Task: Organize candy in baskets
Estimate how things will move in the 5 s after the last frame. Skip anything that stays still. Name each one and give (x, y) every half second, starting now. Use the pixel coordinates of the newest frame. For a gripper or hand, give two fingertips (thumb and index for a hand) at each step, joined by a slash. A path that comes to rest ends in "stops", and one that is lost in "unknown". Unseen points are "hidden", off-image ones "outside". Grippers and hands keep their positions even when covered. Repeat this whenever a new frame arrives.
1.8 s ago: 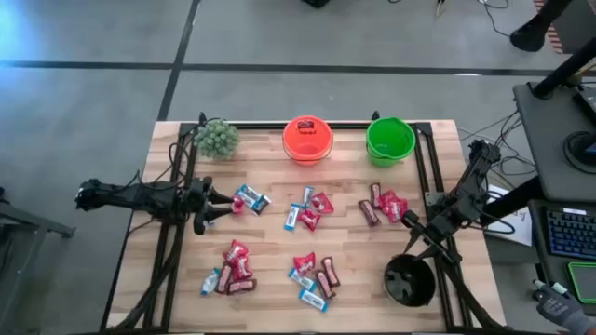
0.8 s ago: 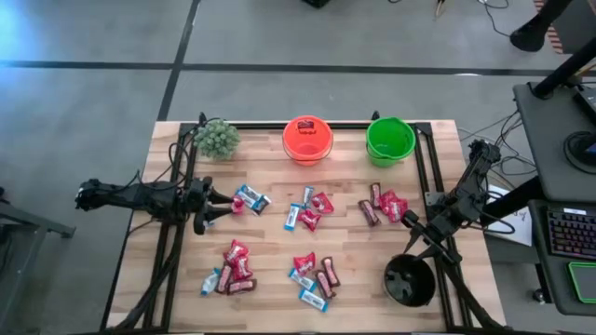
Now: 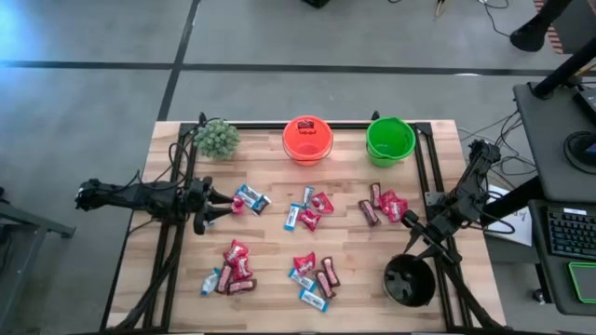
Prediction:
robot's right gripper: (409, 263)/(403, 256) (409, 263)/(403, 256) (409, 263)/(403, 256) (409, 262)/(403, 256) (409, 262)/(403, 256) (406, 259)/(406, 259) (405, 258)/(405, 258) (410, 262)/(410, 261) (406, 257)/(406, 257) (407, 254)/(406, 254) (400, 245)/(400, 245)

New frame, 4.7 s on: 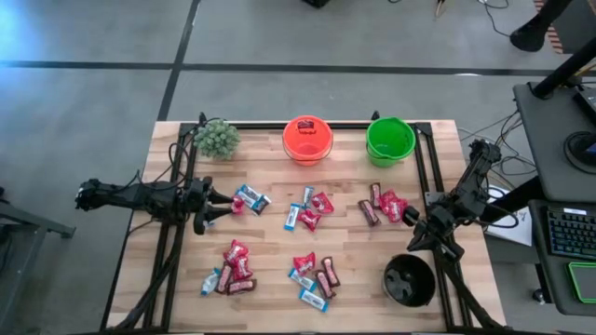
robot's right gripper: (405, 253)/(405, 253) (397, 239)/(396, 239) (390, 223)/(390, 223) (390, 200)/(390, 200) (390, 198)/(390, 198) (392, 193)/(392, 193) stops

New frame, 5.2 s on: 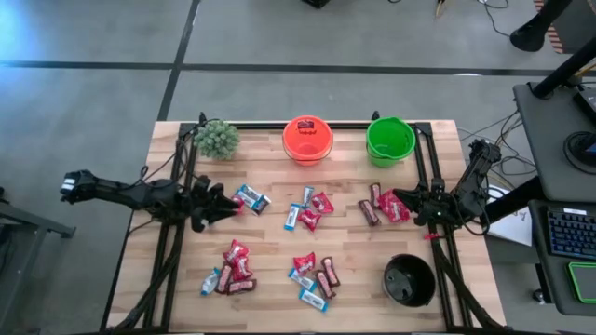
robot's left gripper: (242, 208)/(239, 214) (246, 205)/(243, 210) (253, 211)/(251, 217) (257, 217)/(254, 223) (257, 226)/(253, 230) (260, 215)/(257, 220) (260, 215)/(256, 220) (262, 204)/(260, 209) (260, 192)/(257, 197) (267, 180)/(265, 186) (267, 170)/(265, 178)
robot's right gripper: (392, 193)/(392, 193) (392, 193)/(392, 193) (392, 193)/(392, 193) (392, 193)/(392, 193) (392, 193)/(392, 193) (392, 193)/(392, 193) (391, 193)/(391, 193) (391, 195)/(391, 194) (397, 187)/(397, 187) (409, 177)/(409, 176) (407, 181)/(408, 179)

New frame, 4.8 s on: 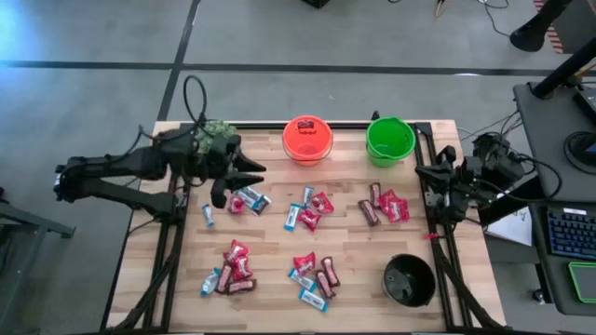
robot's left gripper: (267, 171)/(266, 179) (268, 174)/(267, 182) (277, 172)/(277, 179) (268, 168)/(269, 180) (252, 181)/(255, 192) (247, 193)/(251, 203) (247, 197)/(253, 205) (249, 197)/(256, 204) (251, 201)/(259, 210) stops
robot's right gripper: (409, 177)/(409, 177) (405, 184)/(406, 175) (405, 184)/(407, 174) (405, 178)/(409, 167) (405, 178)/(409, 167) (408, 168)/(413, 160) stops

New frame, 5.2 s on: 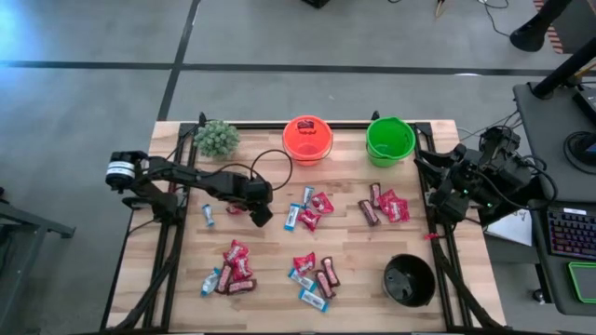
dark wrapped candy bar: hidden hidden hidden hidden hidden hidden (268, 207) (275, 199) (286, 186) (294, 171) (294, 151)
robot's left gripper: (253, 202)/(261, 210) (255, 202)/(262, 210) (256, 204)/(263, 211) (258, 206)/(264, 213) (257, 208)/(263, 214) (261, 211)/(261, 211) (262, 211)/(262, 211) (278, 204)/(278, 204) (286, 190)/(286, 190) (295, 173)/(295, 173) (293, 152)/(293, 152)
robot's right gripper: (408, 168)/(413, 160) (408, 168)/(413, 159) (408, 168)/(413, 160) (408, 168)/(413, 160) (408, 168)/(413, 160) (408, 168)/(413, 160) (408, 168)/(413, 159) (410, 164)/(415, 157) (408, 167)/(415, 157) (391, 179)/(395, 169) (344, 176)/(347, 167)

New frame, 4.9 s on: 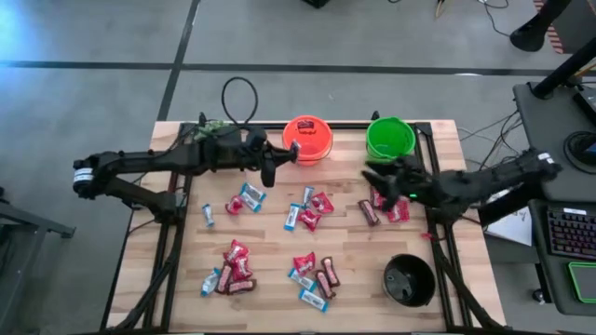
dark wrapped candy bar: (294, 152) (294, 149) (296, 149) (299, 152) (297, 150) (297, 149) (297, 148) (297, 147) (304, 135) hidden hidden
passer-by's bare hand: outside outside outside outside outside outside (529, 73)/(535, 78) (443, 57)/(448, 61) (346, 61)/(352, 65) (262, 54)/(270, 57) (175, 48)/(183, 51)
robot's left gripper: (294, 155)/(294, 155) (292, 150)/(292, 150) (298, 156)/(298, 156) (297, 156)/(297, 156) (296, 154)/(296, 154) (297, 154)/(297, 154) (297, 153)/(297, 153) (297, 152)/(298, 155) (291, 150)/(293, 159) (280, 144)/(281, 155) (277, 147)/(278, 158)
robot's right gripper: (354, 175)/(358, 166) (316, 169)/(319, 159) (297, 161)/(304, 152) (299, 150)/(306, 142) (297, 152)/(304, 144) (296, 147)/(301, 142) (298, 143)/(298, 143) (299, 142)/(299, 142) (306, 132)/(306, 132) (332, 130)/(332, 130) (372, 124)/(372, 124)

